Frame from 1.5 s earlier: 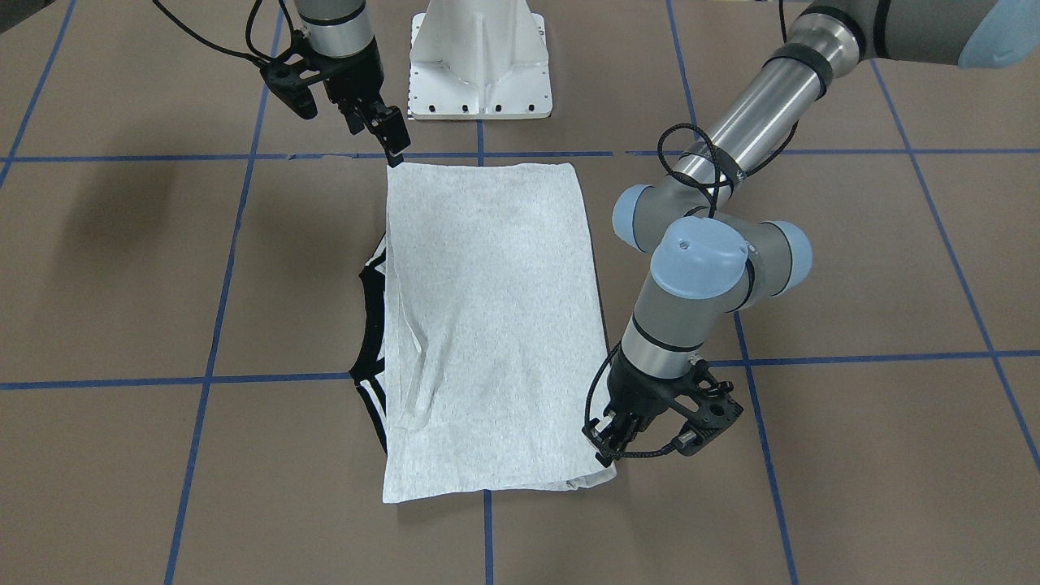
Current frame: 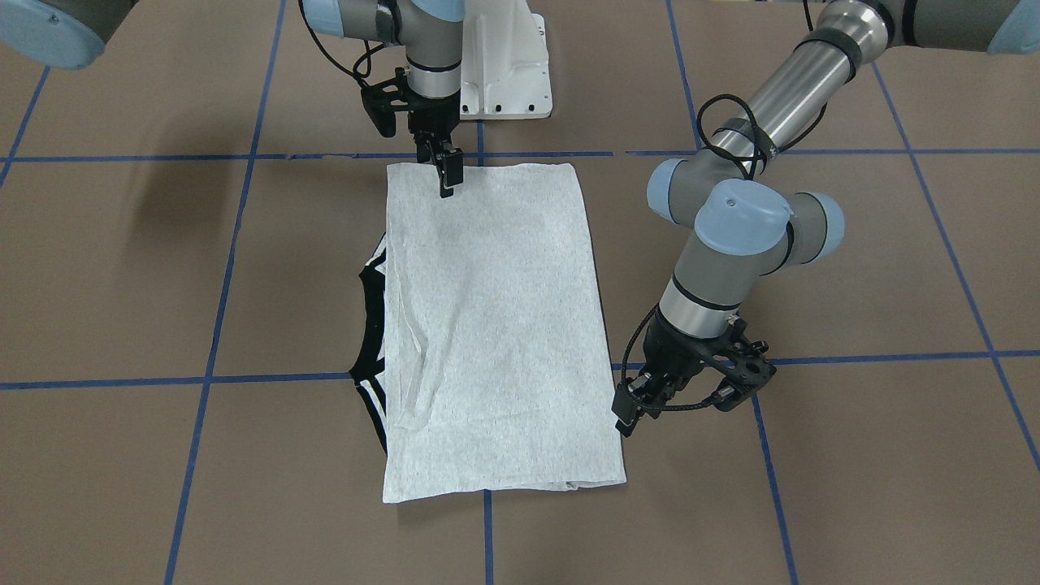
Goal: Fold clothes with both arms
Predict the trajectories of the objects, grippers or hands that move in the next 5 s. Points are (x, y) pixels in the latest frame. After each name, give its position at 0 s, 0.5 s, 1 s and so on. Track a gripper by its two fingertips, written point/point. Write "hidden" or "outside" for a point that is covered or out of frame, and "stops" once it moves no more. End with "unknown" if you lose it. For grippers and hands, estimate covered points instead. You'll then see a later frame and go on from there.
grey shirt with black trim: (491, 328) (491, 329) (491, 330) (491, 331) (491, 332) (491, 331) (491, 331) (491, 330) (491, 330) (486, 304) (479, 265)
robot's left gripper: (649, 417)/(623, 433) (649, 416)/(622, 433) (651, 416)/(625, 432) (652, 409)/(625, 425) (632, 324)/(610, 336) (582, 216)/(564, 228) (566, 180)/(549, 193) (569, 173)/(553, 185) (564, 171)/(552, 180) (551, 163)/(551, 163) (535, 105)/(534, 105)
robot's right gripper: (445, 197)/(424, 165) (440, 198)/(421, 167) (432, 193)/(427, 184) (426, 194)/(425, 192) (423, 190)/(422, 188) (421, 188)/(420, 186) (421, 184)/(419, 182) (421, 183)/(420, 181) (422, 182)/(421, 180) (419, 177)/(418, 175) (416, 120)/(415, 118)

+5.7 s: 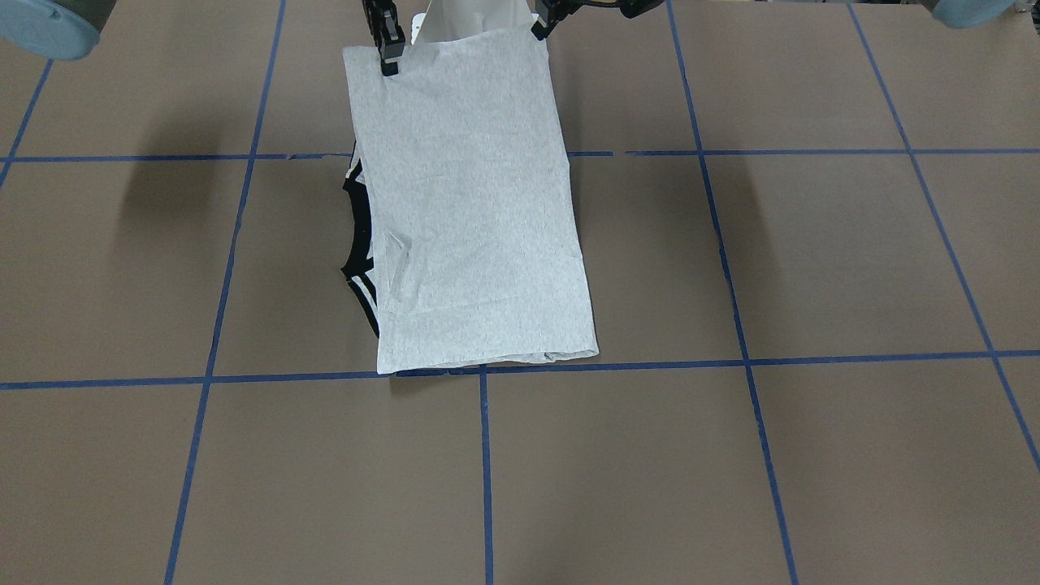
grey shirt with black trim: (470, 210) (472, 240) (476, 268) (482, 293) (484, 304) stops
robot's left gripper: (538, 39)/(537, 39) (543, 91)/(543, 92) (558, 187)/(557, 187) (583, 295)/(582, 296) (632, 364)/(615, 376) (681, 376)/(637, 398) (778, 371)/(719, 370) (995, 349)/(922, 334) outside outside outside
robot's right gripper: (390, 77)/(389, 75) (394, 130)/(392, 128) (411, 217)/(409, 214) (427, 278)/(425, 275) (413, 383)/(390, 361) (337, 436)/(288, 396) (175, 438)/(114, 415) outside outside outside outside

